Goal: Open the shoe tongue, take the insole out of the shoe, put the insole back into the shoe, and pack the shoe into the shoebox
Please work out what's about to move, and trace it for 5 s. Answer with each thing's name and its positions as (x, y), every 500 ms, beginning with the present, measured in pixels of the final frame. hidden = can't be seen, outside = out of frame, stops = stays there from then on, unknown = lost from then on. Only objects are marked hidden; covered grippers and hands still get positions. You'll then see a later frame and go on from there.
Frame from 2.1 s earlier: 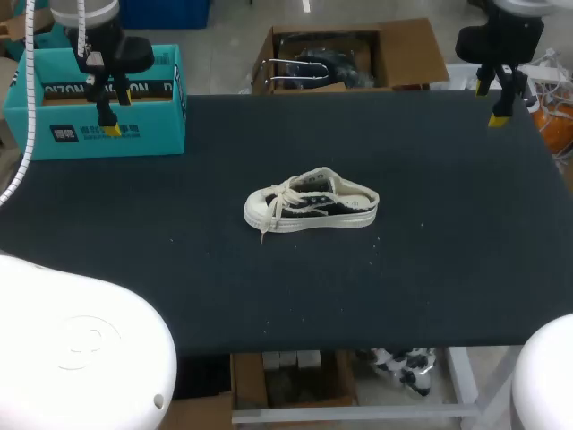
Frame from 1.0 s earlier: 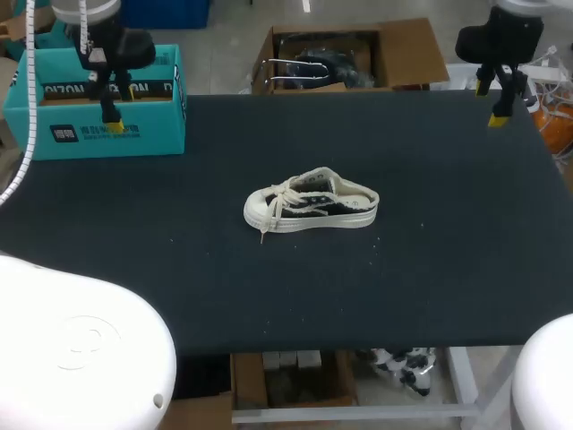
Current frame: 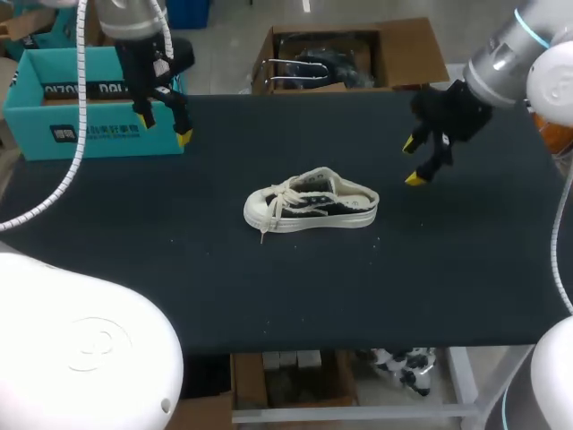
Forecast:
robot's left gripper: (166, 127) (192, 131) (236, 143) (263, 153) (275, 159) (277, 162) (288, 162) (310, 172) (319, 178) (319, 175) (296, 167)
robot's right gripper: (413, 162) (405, 164) (386, 189) (370, 199) (365, 202) (354, 208) stops

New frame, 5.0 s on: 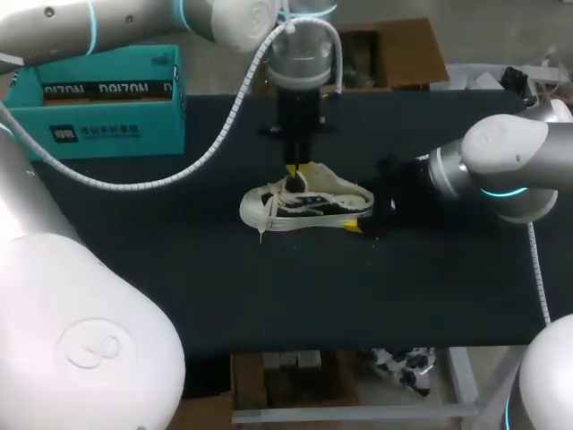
robot's left gripper: (296, 167) (267, 177) (261, 181) (267, 156) (291, 144) (298, 140) (316, 151) (319, 176) (318, 188) (314, 202) (313, 210)

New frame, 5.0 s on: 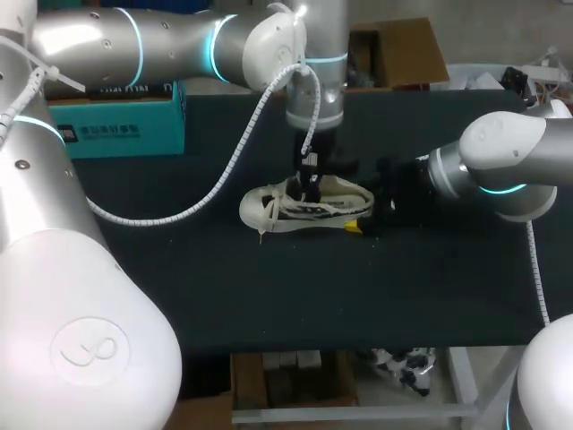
robot's left gripper: (313, 210) (311, 212) (311, 210) (311, 204) (312, 198) (323, 185) (316, 183) (321, 199) (319, 212) stops

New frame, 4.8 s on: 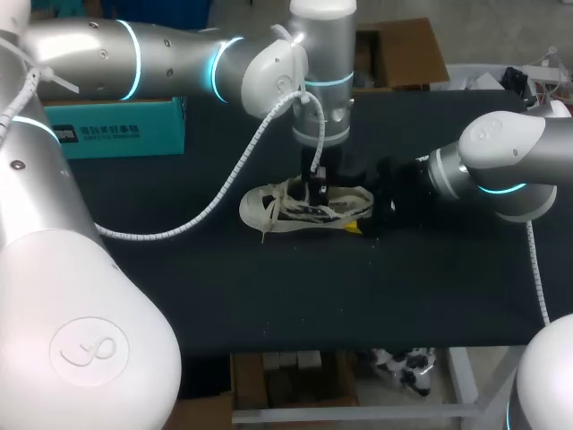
robot's left gripper: (321, 215) (323, 209) (322, 203) (322, 199) (327, 194) (335, 178) (331, 184) (332, 191) (333, 198) (331, 204) (333, 198)

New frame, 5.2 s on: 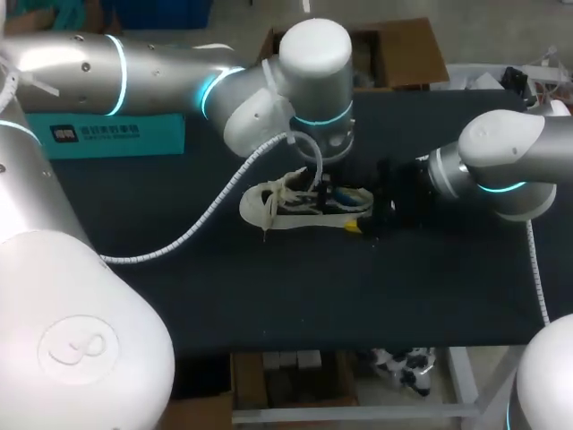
blue and white insole: (312, 199) (316, 187) (321, 190) (321, 189) (334, 176) (348, 164) (359, 145) (356, 116) (343, 102) (314, 100) (268, 107)
robot's left gripper: (333, 194) (327, 172) (329, 174) (338, 173) (344, 168) (356, 151) (368, 127) (361, 91) (344, 84) (303, 83) (247, 94)
robot's right gripper: (352, 209) (352, 210) (352, 210) (352, 210) (352, 210) (356, 207) (387, 200) (410, 174) (410, 149) (390, 139) (359, 141)

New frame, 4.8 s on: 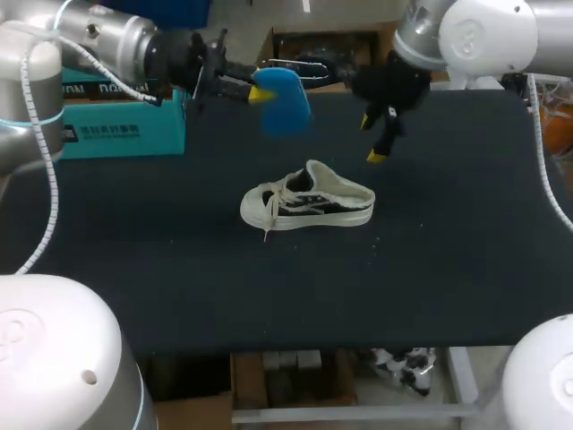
black and white canvas shoe: (307, 200) (307, 200) (308, 202) (309, 204) (310, 206) (313, 216) (316, 219) (322, 221) stops
blue and white insole: (284, 101) (244, 116) (231, 119) (217, 123) (203, 126) (235, 93) (244, 75) (244, 74) (264, 87) (282, 139) (298, 169)
robot's left gripper: (267, 86) (224, 102) (186, 118) (170, 127) (181, 116) (216, 79) (224, 60) (219, 60) (243, 67) (259, 124) (277, 157)
robot's right gripper: (372, 139) (342, 145) (326, 161) (322, 170) (324, 177) (328, 188) (331, 198) (339, 202) (368, 183) (379, 187) (402, 192)

